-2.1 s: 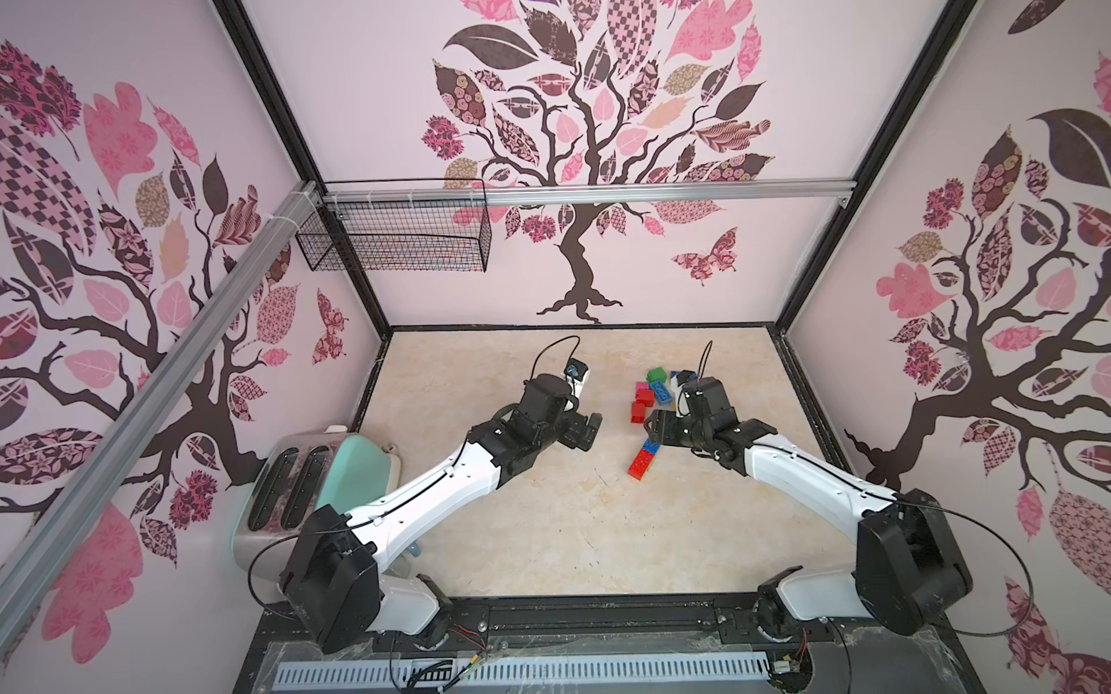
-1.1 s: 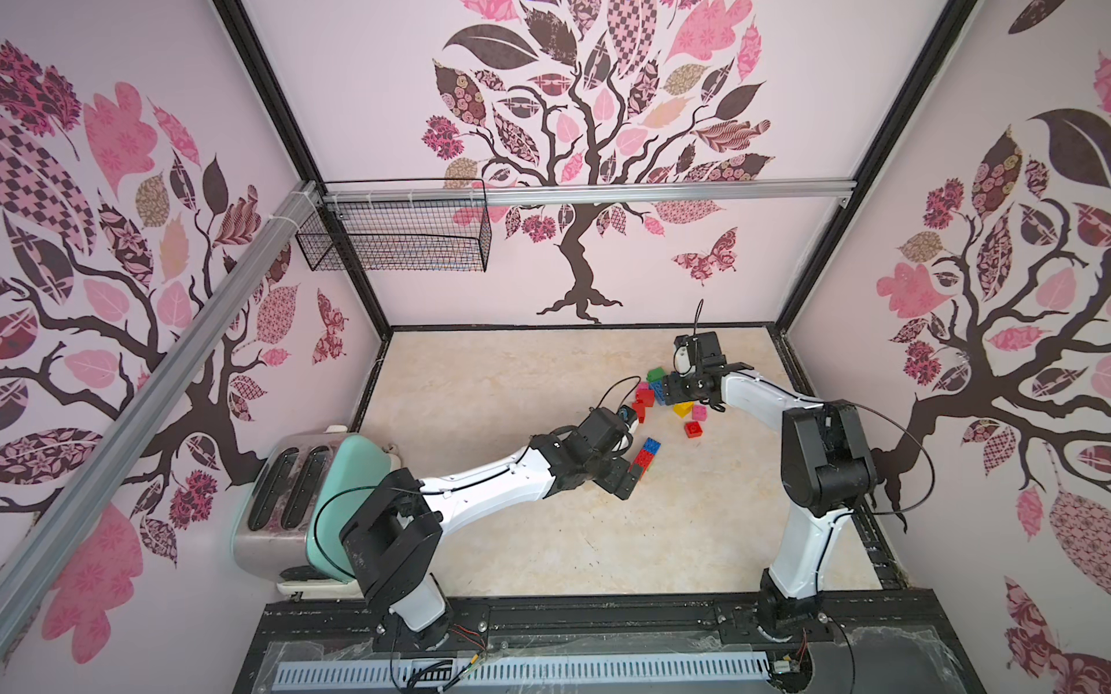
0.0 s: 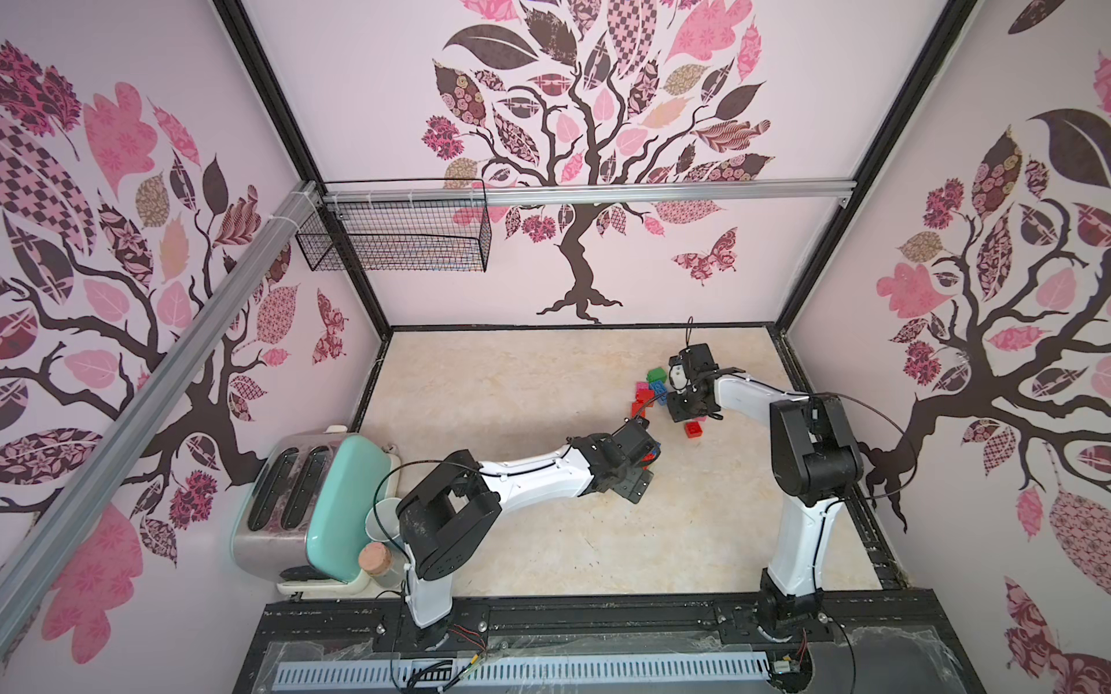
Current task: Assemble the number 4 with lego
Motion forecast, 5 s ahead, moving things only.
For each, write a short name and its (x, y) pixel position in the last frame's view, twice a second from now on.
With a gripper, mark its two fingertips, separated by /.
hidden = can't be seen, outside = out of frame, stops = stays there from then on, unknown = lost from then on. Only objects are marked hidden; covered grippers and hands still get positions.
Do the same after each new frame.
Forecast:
robot's left gripper: (602, 456)/(639, 480) (603, 457)/(639, 481) (604, 460)/(640, 484) (602, 455)/(638, 478) (593, 445)/(629, 467) (574, 433)/(616, 447) (549, 427)/(592, 436) (549, 428)/(593, 437) (551, 433)/(594, 442) stops
robot's right gripper: (671, 411)/(687, 408) (680, 408)/(693, 406) (681, 415)/(694, 417) (678, 424)/(690, 426) (664, 432)/(677, 433) (653, 441)/(667, 441) (645, 444)/(659, 443) stops

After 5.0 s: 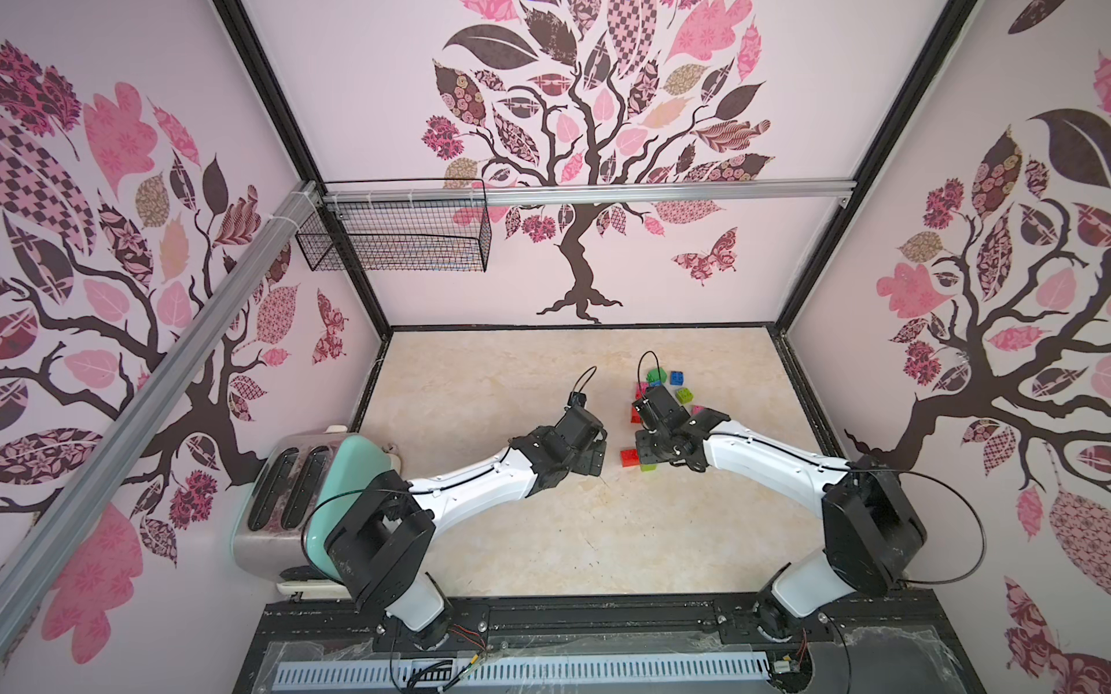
robot's left gripper: (555, 439)/(597, 449) (575, 454)/(615, 466) (582, 453)/(621, 466) (583, 456)/(622, 468) (584, 456)/(622, 469) (583, 460)/(621, 473) (583, 451)/(622, 463) (575, 440)/(615, 450) stops
robot's right gripper: (645, 450)/(659, 448) (644, 449)/(658, 447) (644, 448)/(658, 447) (642, 448)/(656, 446) (644, 450)/(658, 448) (645, 450)/(659, 448) (646, 453)/(660, 451) (637, 449)/(651, 447) (634, 451)/(649, 448) (632, 458)/(662, 454) (661, 418)/(695, 418)

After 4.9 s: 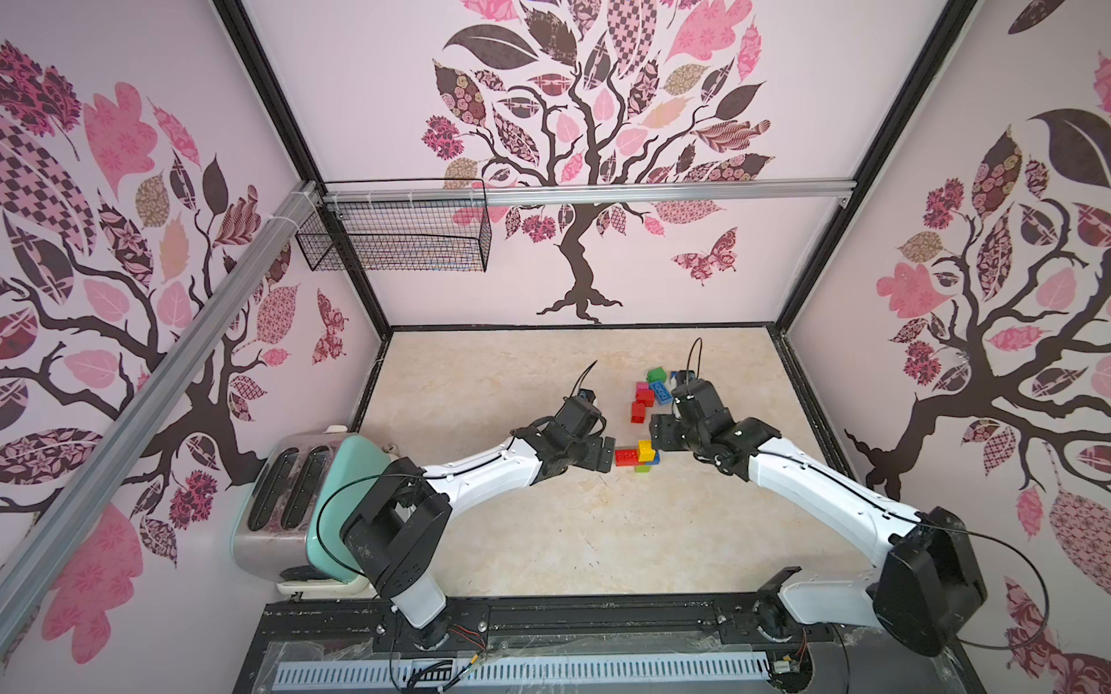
robot's right gripper: (650, 426)/(685, 426) (679, 399)/(707, 398) (672, 396)/(692, 389) (675, 402)/(690, 396) (677, 395)/(698, 391) (690, 404)/(713, 405) (691, 411)/(709, 412) (696, 409)/(710, 410) (662, 409)/(677, 408) (648, 448)/(663, 446) (640, 446)/(655, 443)

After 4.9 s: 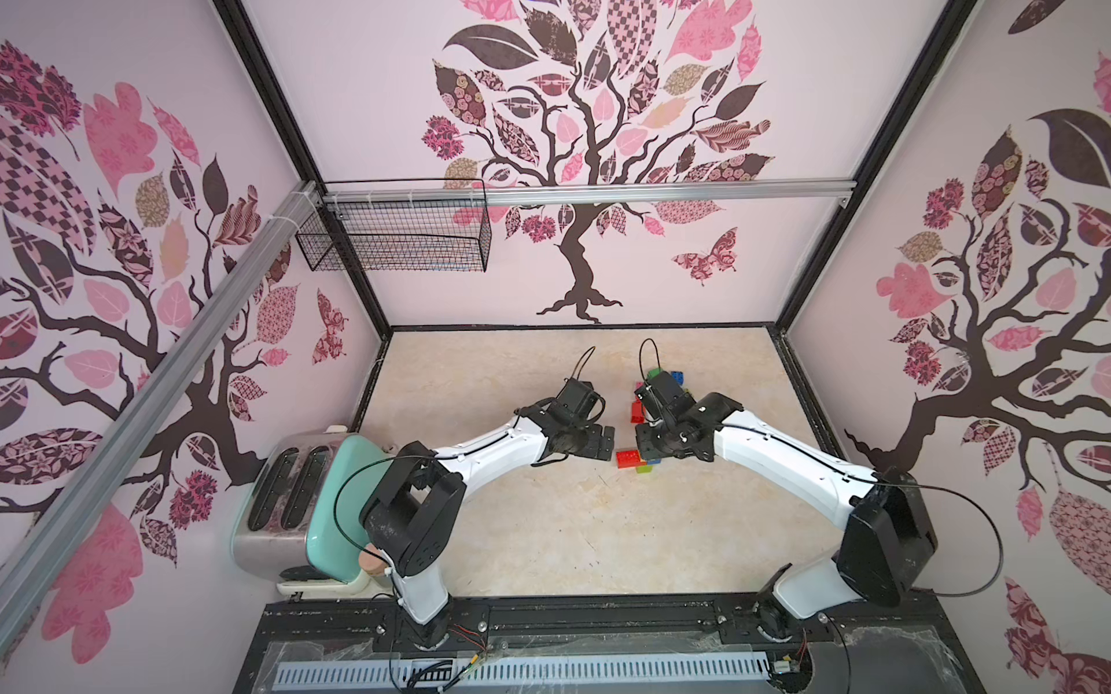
robot's left gripper: (572, 439)/(611, 445) (572, 441)/(611, 447) (573, 442)/(611, 448) (572, 443)/(611, 449) (572, 446)/(611, 452) (572, 446)/(611, 452) (567, 436)/(607, 442) (548, 432)/(589, 436) stops
robot's right gripper: (642, 445)/(656, 443) (640, 446)/(655, 444) (641, 447)/(655, 444) (641, 450)/(656, 448) (640, 446)/(654, 444) (631, 440)/(661, 437) (663, 391)/(694, 395) (634, 404)/(661, 406) (607, 403)/(630, 405) (611, 413)/(634, 410) (617, 417)/(636, 412)

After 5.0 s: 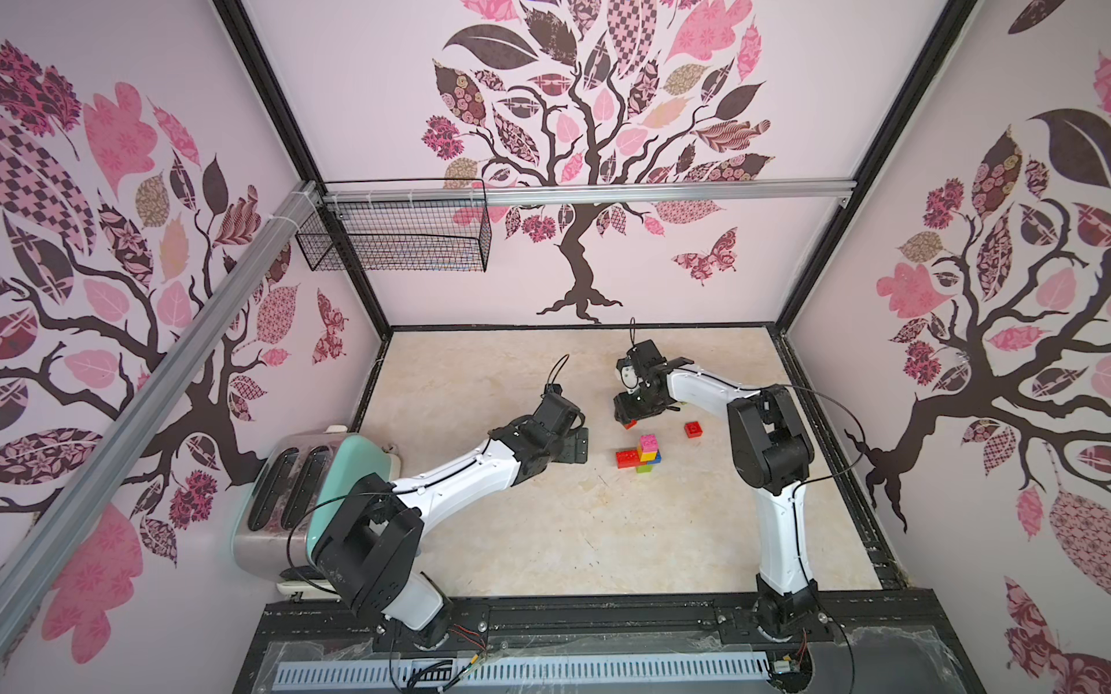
red lego brick: (630, 418) hidden (595, 399) (588, 412) (577, 422) hidden hidden hidden hidden (576, 495) (576, 493)
robot's left gripper: (541, 437)/(582, 440) (540, 433)/(581, 436) (534, 420)/(570, 415) (560, 419)/(590, 417) (570, 427)/(588, 426) (565, 432)/(577, 433) (573, 476)/(583, 483) (570, 485)/(589, 504) (559, 471)/(593, 496) (566, 478)/(594, 505) (565, 479)/(588, 500)
robot's right gripper: (617, 417)/(636, 412) (623, 418)/(634, 414) (603, 401)/(613, 394) (583, 427)/(589, 414) (566, 435)/(570, 419) (579, 460)/(593, 421) (641, 420)/(683, 403) (655, 416)/(701, 406) stops

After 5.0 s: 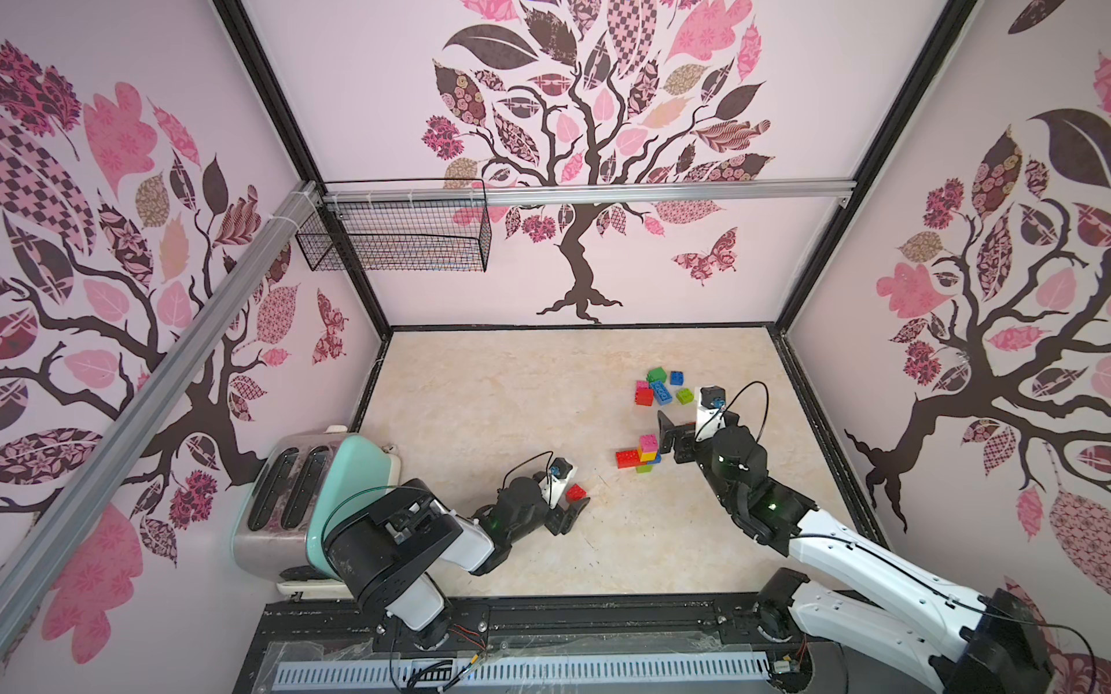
red lego brick: (576, 493) (576, 492) (575, 492) (575, 491) (577, 456) (581, 443) (582, 442) (585, 443) (590, 447) (598, 452) (609, 457)
robot's left gripper: (565, 479)/(588, 500) (571, 482)/(589, 501) (573, 488)/(586, 502) (572, 488)/(581, 497) (578, 449)/(589, 456) (578, 441)/(589, 447) (578, 439)/(590, 445) (583, 441)/(594, 448) (588, 442)/(599, 451) (595, 448)/(605, 457) (608, 453)/(616, 463)
robot's right gripper: (659, 412)/(705, 405) (659, 412)/(705, 405) (659, 412)/(705, 405) (651, 415)/(695, 406) (632, 442)/(663, 437) (632, 444)/(653, 441) (631, 447)/(648, 443) (631, 449)/(645, 445) (625, 457)/(638, 451) stops

